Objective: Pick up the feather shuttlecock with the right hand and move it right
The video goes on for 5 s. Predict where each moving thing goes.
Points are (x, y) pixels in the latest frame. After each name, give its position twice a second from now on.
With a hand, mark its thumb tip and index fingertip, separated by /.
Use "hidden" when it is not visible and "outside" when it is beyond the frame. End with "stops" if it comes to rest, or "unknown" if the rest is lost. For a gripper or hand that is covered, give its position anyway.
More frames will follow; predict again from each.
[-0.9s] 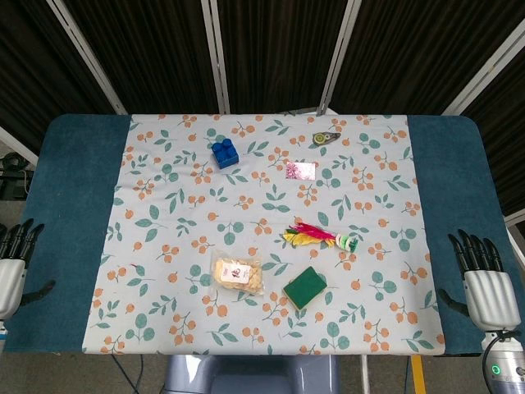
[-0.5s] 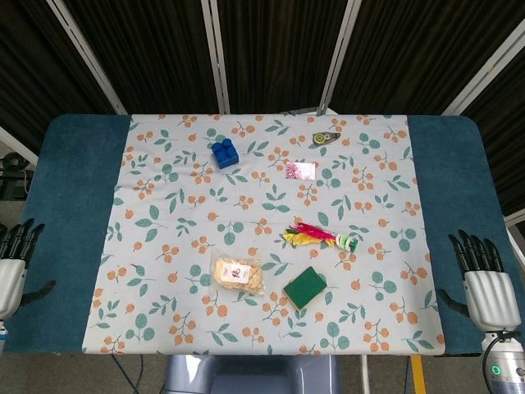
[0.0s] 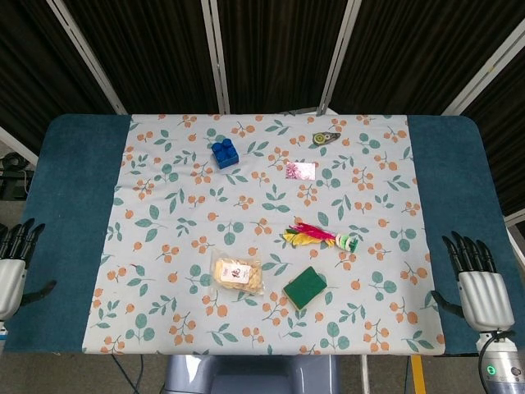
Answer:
feather shuttlecock: (320, 237) (320, 237) (320, 237) (320, 237) (320, 237) (320, 237) (318, 238) (316, 235) (317, 225) (334, 215) (350, 214)
left robot hand: (56, 282)/(44, 224) (53, 282)/(41, 224) (50, 283)/(36, 225) (48, 283)/(32, 225) (49, 284)/(32, 226) (51, 284)/(34, 227) (53, 285)/(36, 227) (53, 285)/(36, 227) stops
right robot hand: (432, 291)/(443, 236) (381, 252)/(383, 222) (332, 244)/(335, 222) (302, 243)/(306, 226) (297, 239)/(300, 226) (297, 235)/(299, 227) (296, 234)/(298, 229) (295, 230)/(297, 226) (301, 218)/(303, 213) (337, 209)/(340, 204) (364, 211)/(367, 205)

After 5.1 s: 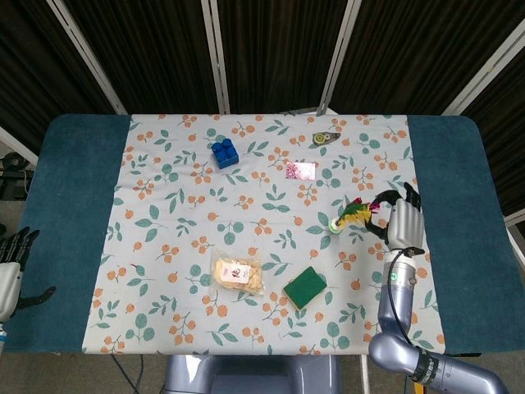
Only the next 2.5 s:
feather shuttlecock: (353, 214) (365, 220) (360, 221) (366, 224) (370, 225) (373, 226)
right robot hand: (368, 212)/(372, 206) (371, 217)/(375, 212) (372, 219)/(376, 215) (374, 220)/(386, 202) (391, 230)/(412, 184) (414, 247)/(434, 192)

